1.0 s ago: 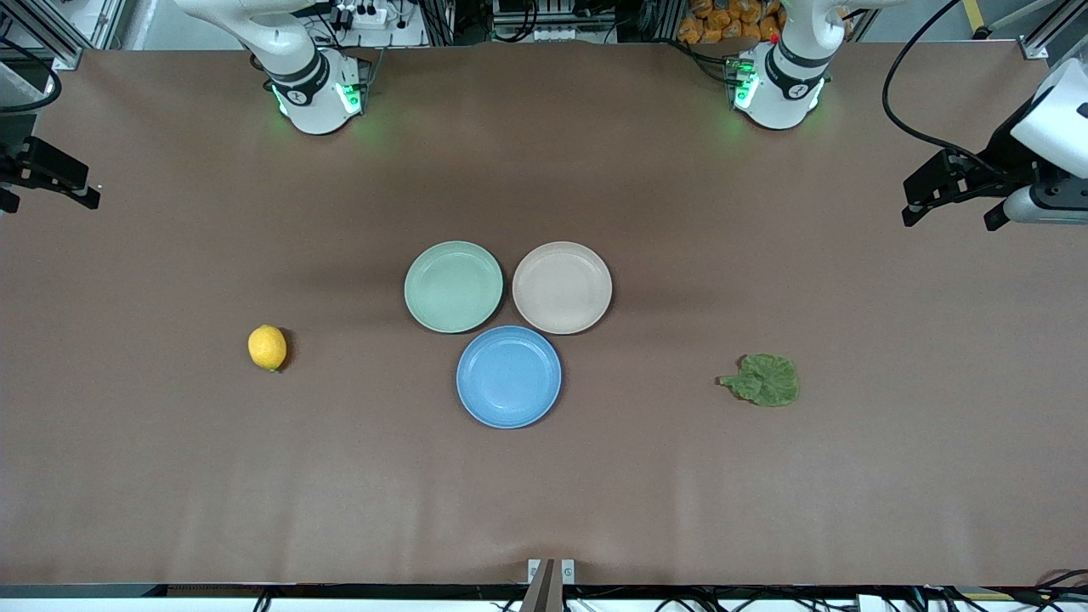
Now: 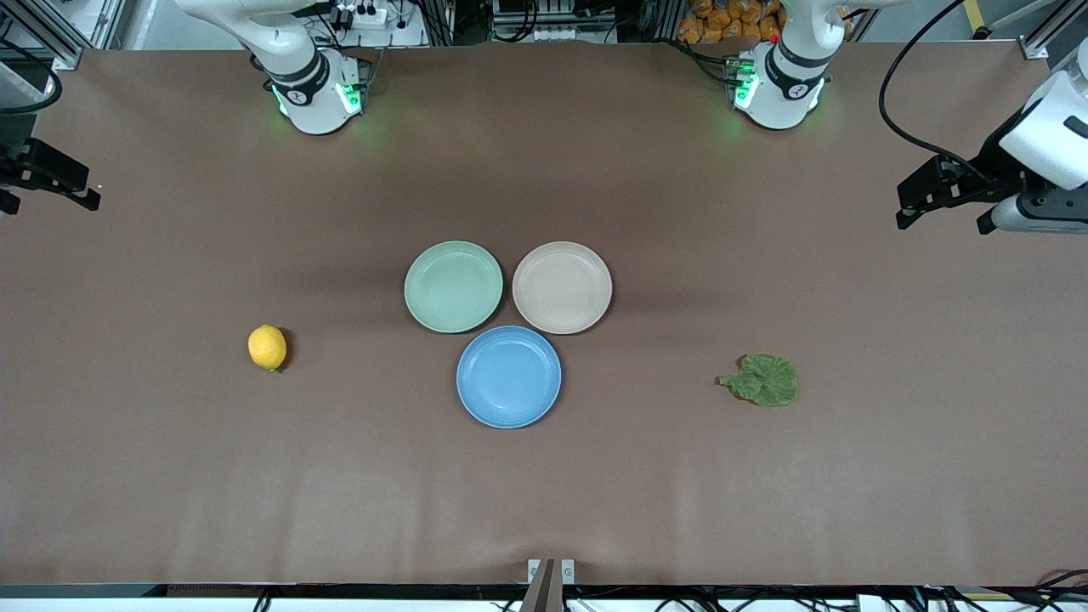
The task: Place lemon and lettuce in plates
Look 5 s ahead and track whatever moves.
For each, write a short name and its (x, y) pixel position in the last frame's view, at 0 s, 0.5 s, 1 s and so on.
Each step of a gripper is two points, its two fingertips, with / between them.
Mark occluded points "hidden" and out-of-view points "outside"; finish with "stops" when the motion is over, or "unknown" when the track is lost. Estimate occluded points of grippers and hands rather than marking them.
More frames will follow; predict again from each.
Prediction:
yellow lemon: (267, 347) (267, 347) (267, 347) (267, 347) (267, 347) (267, 347) (267, 347) (270, 347) (277, 347) (327, 349) (414, 358)
green lettuce leaf: (762, 379) (762, 379) (762, 379) (762, 379) (762, 379) (762, 379) (762, 379) (766, 380) hidden (734, 379) hidden
robot's left gripper: (901, 225)/(975, 228) (896, 228)/(969, 232) (863, 271)/(930, 273) (808, 328)/(866, 329) (748, 358)/(800, 365) (727, 360)/(772, 375) (729, 362)/(772, 379) (741, 370)/(769, 381) (756, 381)/(757, 381) (742, 389)/(743, 389) (673, 334)/(674, 334)
robot's right gripper: (22, 208)/(96, 204) (49, 240)/(118, 236) (129, 293)/(187, 290) (163, 318)/(217, 315) (207, 336)/(256, 333) (231, 349)/(278, 346) (251, 359)/(295, 355) (260, 360)/(294, 357) (266, 359)/(293, 356) (311, 365)/(339, 364) (411, 369)/(438, 371)

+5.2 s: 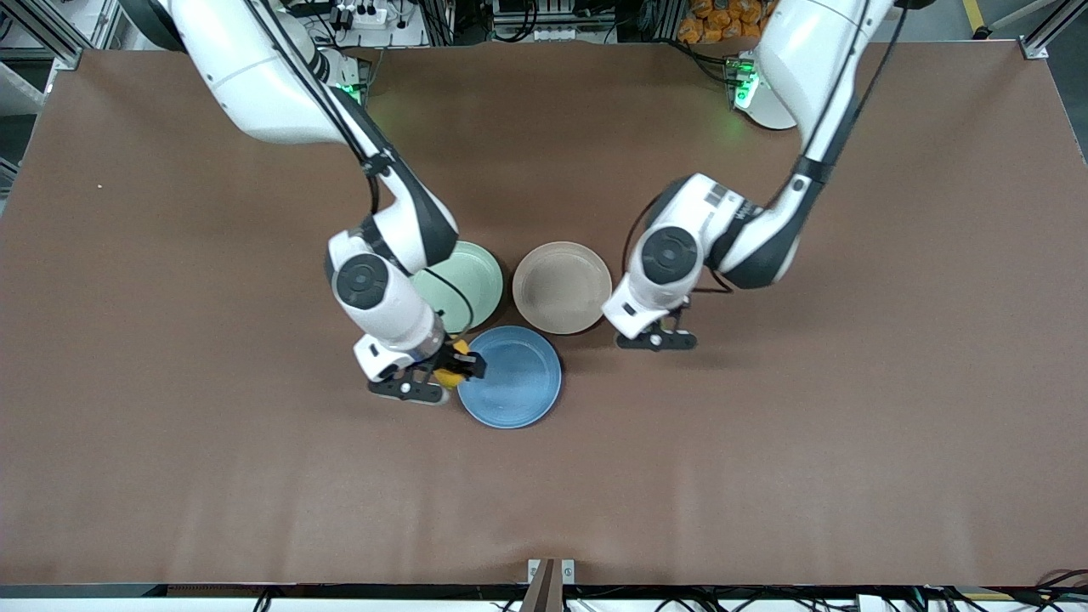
yellow lemon: (451, 364) (489, 379) (495, 384) stops
green lettuce leaf: hidden (587, 275) (567, 273) stops
robot's left gripper: (646, 308)/(647, 308) (595, 271)/(596, 271) (569, 262)/(575, 262) (553, 274)/(592, 269) (617, 335)/(664, 320) (700, 372)/(750, 357) (756, 364)/(808, 351) (813, 310)/(864, 300) (822, 283)/(872, 273) (863, 305)/(920, 294) (910, 239)/(982, 234)
robot's right gripper: (443, 374)/(471, 377) (483, 395)/(509, 397) (486, 398)/(515, 401) (474, 400)/(517, 404) (452, 387)/(498, 394) (380, 371)/(431, 373) (267, 350)/(319, 347) (181, 330)/(238, 328) (103, 284)/(165, 283) (65, 240)/(130, 239) (43, 218)/(111, 219)

